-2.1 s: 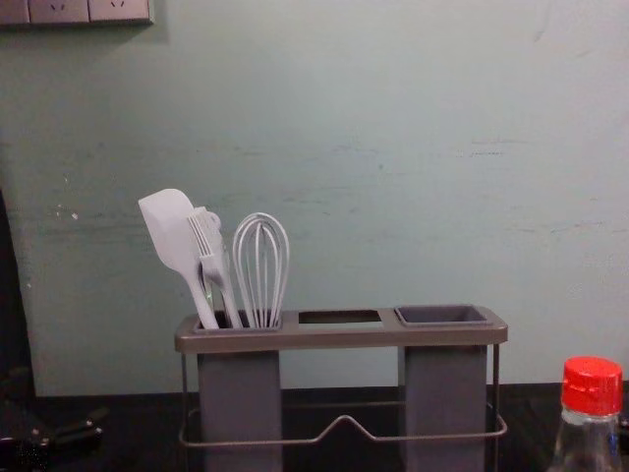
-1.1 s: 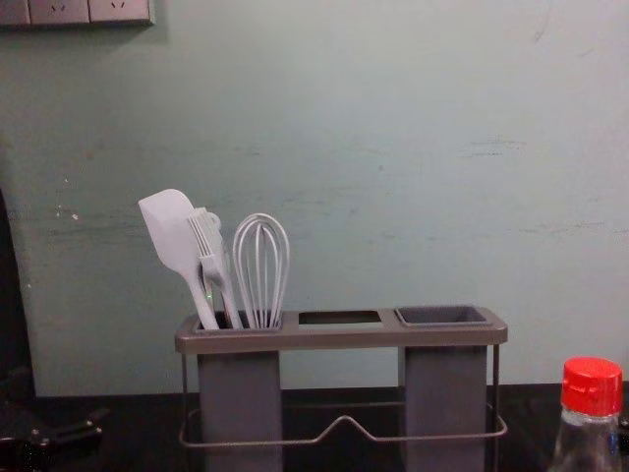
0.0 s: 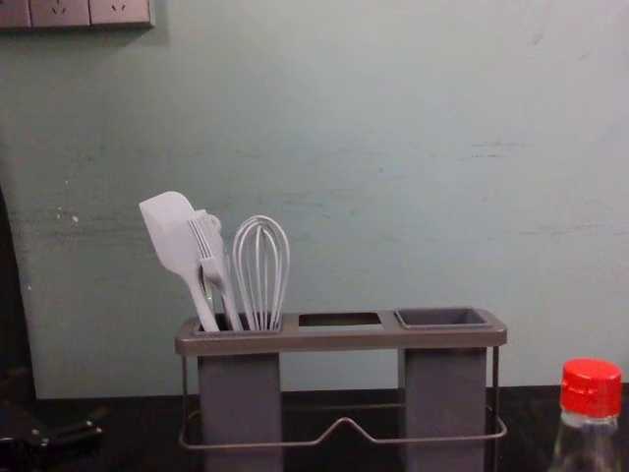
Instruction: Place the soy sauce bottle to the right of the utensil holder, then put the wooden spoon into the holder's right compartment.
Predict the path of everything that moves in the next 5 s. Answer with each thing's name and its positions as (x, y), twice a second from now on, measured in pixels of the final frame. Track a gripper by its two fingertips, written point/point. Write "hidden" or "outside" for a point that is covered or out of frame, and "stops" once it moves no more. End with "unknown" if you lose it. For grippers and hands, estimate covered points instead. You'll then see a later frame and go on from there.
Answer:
soy sauce bottle with red cap: (590, 433) (590, 433) (590, 433) (590, 432) (595, 430) (615, 419) (609, 391) (577, 385) (558, 389) (545, 394) (537, 400)
robot's right gripper: outside outside (582, 422)/outside (528, 410)/(594, 372) (543, 393)/(578, 373) (579, 363)/(607, 348) (577, 285)/(602, 275) (546, 298)/(572, 289) (530, 300)/(556, 292) (522, 303)/(548, 296) (509, 297)/(556, 284)

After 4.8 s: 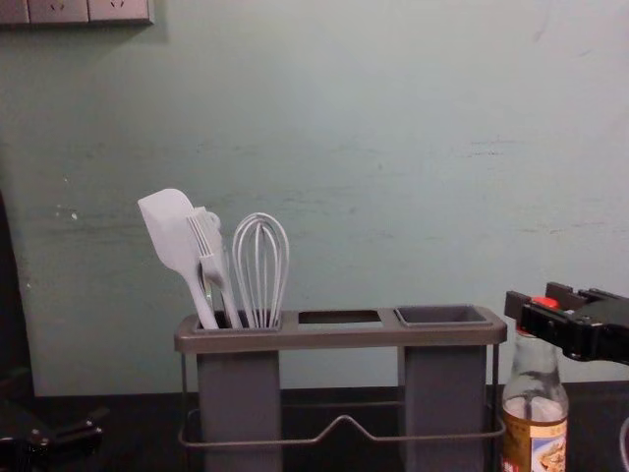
robot's right gripper: (513, 305)/(547, 296) (516, 265)/(582, 249) (497, 275)/(567, 248) (415, 460)/(487, 403) outside outside outside outside outside outside outside

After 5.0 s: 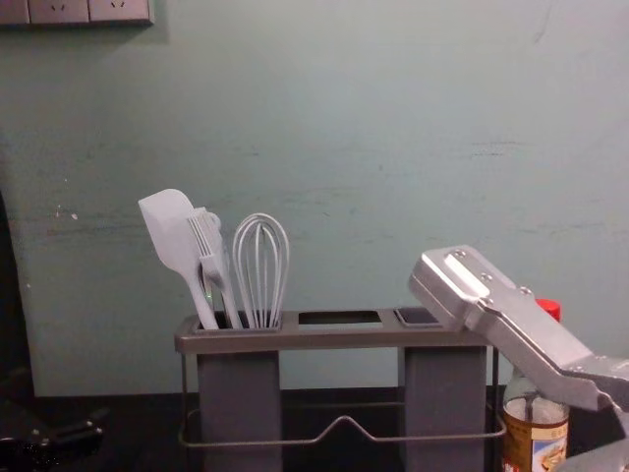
wooden spoon: hidden hidden hidden hidden hidden (490, 380) (550, 315) (557, 310) (557, 301) (496, 252) (459, 185)
robot's right gripper: outside outside outside outside outside/(435, 467) (411, 333)/(484, 289) (478, 225)/(569, 180) (480, 225)/(571, 179) (480, 217)/(569, 174) (420, 156)/(495, 121) (389, 96)/(458, 67)

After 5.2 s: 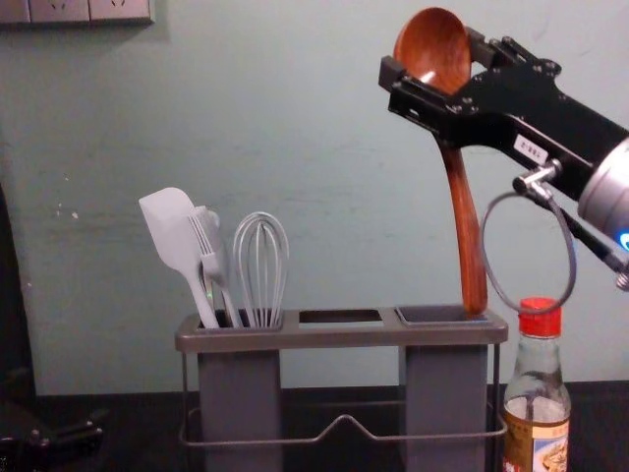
wooden spoon: (448, 157) (430, 187) (416, 222) (425, 273) (433, 293) (435, 325) (456, 329) stops
robot's right gripper: (387, 72)/(456, 42) (366, 81)/(431, 51) (358, 140)/(420, 108) (366, 198)/(428, 164) (377, 209)/(440, 172) (375, 191)/(453, 149) (376, 187)/(455, 148) (402, 141)/(486, 103) (533, 74)/(627, 42) (622, 168)/outside (627, 314)/outside

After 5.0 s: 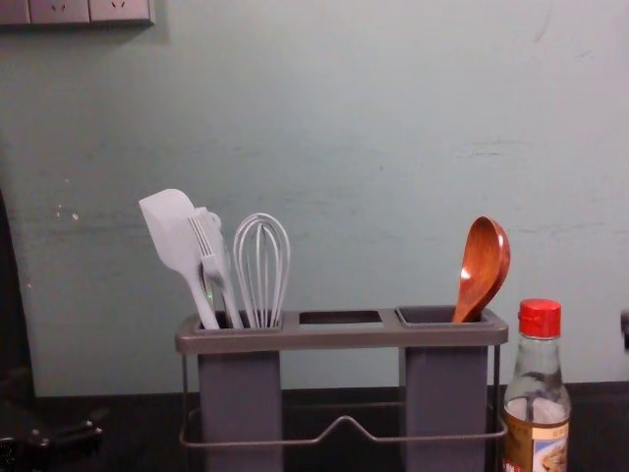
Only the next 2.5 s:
robot's right gripper: (627, 314)/outside (592, 389)/outside (581, 388)/outside stops

